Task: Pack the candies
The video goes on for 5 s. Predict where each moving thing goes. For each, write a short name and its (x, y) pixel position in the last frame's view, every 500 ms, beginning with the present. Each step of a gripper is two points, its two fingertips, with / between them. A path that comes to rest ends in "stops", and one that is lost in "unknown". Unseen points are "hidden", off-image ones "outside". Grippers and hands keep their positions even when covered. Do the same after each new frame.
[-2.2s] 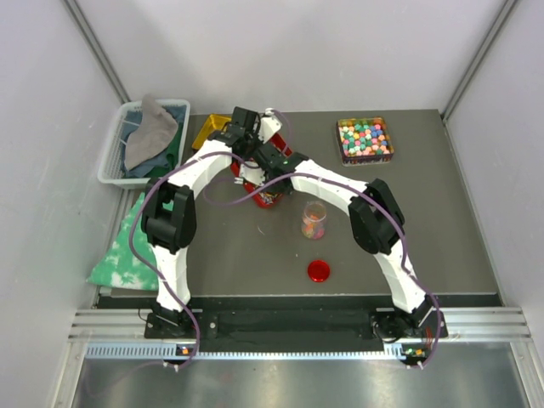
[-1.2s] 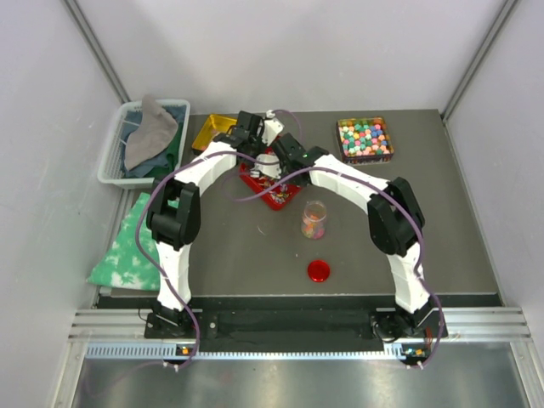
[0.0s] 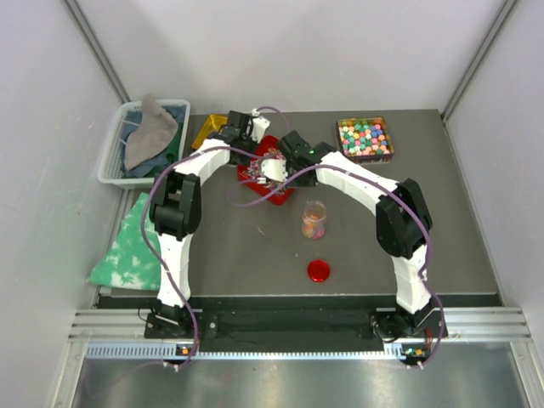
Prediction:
clear candy scoop: (278, 174) (280, 172) (285, 165) (295, 156) (309, 155) (320, 169) (322, 186) (325, 203) (326, 212) stops
robot's left gripper: (247, 161)/(247, 161) (245, 158)/(249, 160) (240, 156)/(259, 164) (244, 146)/(265, 153) (242, 138)/(264, 145) (234, 146)/(257, 154) (227, 157)/(250, 167) (220, 164)/(244, 175) (216, 171)/(240, 183) stops
robot's right gripper: (310, 178)/(310, 178) (313, 176)/(313, 176) (316, 171)/(316, 171) (325, 163)/(325, 162) (331, 169)/(332, 168) (341, 187)/(341, 187) (360, 209)/(360, 208) (368, 213)/(368, 212) (368, 209)/(368, 209) (367, 202)/(367, 201) (364, 202)/(364, 201)

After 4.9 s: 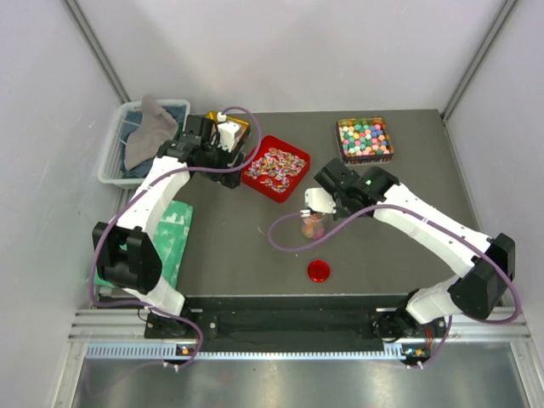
clear candy scoop: (325, 212) (325, 212) (325, 212) hidden hidden hidden hidden (335, 206) stops
robot's right gripper: (365, 202)/(365, 201) (363, 200)/(363, 199) (362, 197)/(361, 196) (361, 196)/(361, 196) (359, 198)/(358, 197) (358, 197)/(358, 196) (358, 194)/(358, 193) (355, 192)/(354, 191) stops

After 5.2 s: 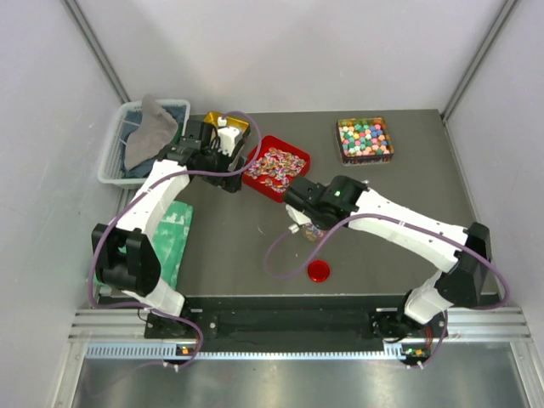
robot's left gripper: (216, 177)/(240, 188) (227, 157)/(249, 167) (239, 151)/(258, 161) (261, 140)/(279, 148) (288, 139)/(301, 146) (291, 144)/(306, 152) (291, 145)/(306, 153) (287, 141)/(303, 149) (244, 128)/(265, 137) (243, 144)/(260, 153) (249, 154)/(258, 160)
robot's right gripper: (352, 184)/(352, 183) (354, 165)/(354, 164) (353, 171)/(353, 171) (349, 174)/(349, 173) (336, 166)/(336, 165) (334, 159)/(335, 158) (334, 163)/(335, 163) (334, 163)/(334, 162) (342, 159)/(342, 159) (348, 160)/(349, 159) (348, 161)/(349, 160)

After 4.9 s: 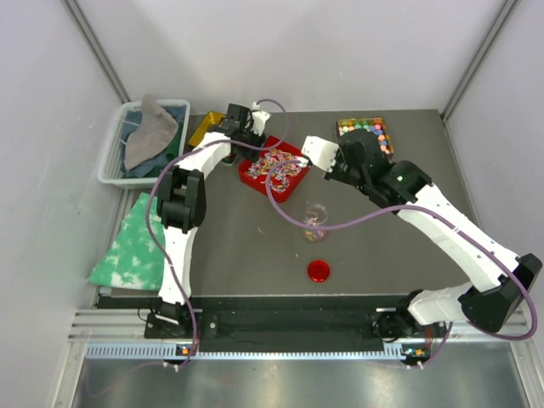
red candy tray: (275, 168) (276, 170) (280, 172) (280, 152) (275, 148) (276, 152) (281, 153) (286, 156) (290, 167) (285, 170) (279, 172)
clear candy scoop: hidden hidden hidden (337, 145) (338, 138) (337, 137) (337, 139) (336, 140) (334, 140) (327, 149) (320, 159)
robot's left gripper: (247, 153)/(258, 159) (255, 159)/(255, 159) (260, 161)/(260, 161) (258, 130)/(258, 130) (245, 139)/(245, 139) (244, 133)/(244, 133) (259, 144)/(259, 144) (269, 143)/(269, 143) (271, 150)/(271, 150) (263, 150)/(263, 150) (264, 153)/(264, 153)
robot's right gripper: (348, 161)/(349, 160) (348, 161)/(349, 161) (349, 162)/(350, 161) (353, 159)/(353, 158) (361, 148)/(361, 147) (360, 149)/(360, 148) (360, 151)/(360, 151) (362, 150)/(362, 150) (358, 150)/(359, 149) (349, 161)/(348, 160) (331, 158)/(331, 158)

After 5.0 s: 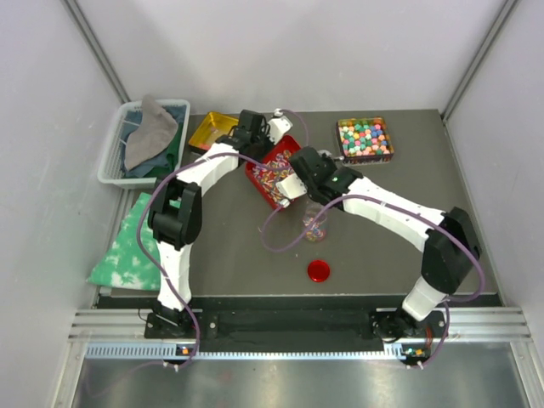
clear candy scoop: (320, 160) (308, 159) (304, 163) (301, 166) (300, 166) (299, 166) (297, 170) (295, 173) (287, 178) (278, 184) (282, 182)
robot's right gripper: (330, 158)/(330, 157) (322, 156)/(321, 155) (321, 159)/(321, 159) (320, 164)/(319, 163) (316, 158)/(315, 158) (316, 155)/(316, 154) (318, 162)/(317, 161) (317, 169)/(316, 168) (313, 169)/(312, 168) (311, 174)/(311, 174) (315, 175)/(315, 174)

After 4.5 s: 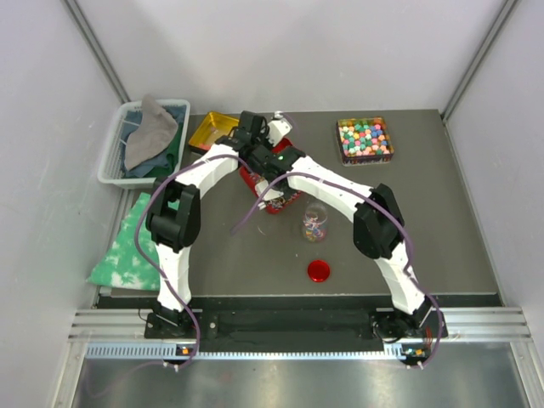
clear candy scoop: (278, 184) (282, 182) (286, 181) (290, 177) (295, 172) (277, 183) (283, 185) (283, 186) (285, 183) (283, 179) (281, 175)
robot's left gripper: (262, 154)/(262, 154) (263, 155)/(263, 155) (263, 155)/(263, 155) (262, 152)/(262, 152) (262, 153)/(262, 153) (259, 156)/(259, 156) (263, 155)/(263, 155) (267, 155)/(267, 155) (266, 152)/(266, 152) (261, 156)/(261, 156) (252, 162)/(252, 162)
robot's right gripper: (311, 174)/(311, 174) (315, 175)/(315, 174) (318, 174)/(318, 173) (320, 165)/(320, 164) (313, 168)/(313, 167) (306, 175)/(306, 174) (297, 179)/(297, 179) (294, 186)/(294, 186) (292, 185)/(292, 183) (290, 196)/(290, 181) (288, 172)/(292, 162)

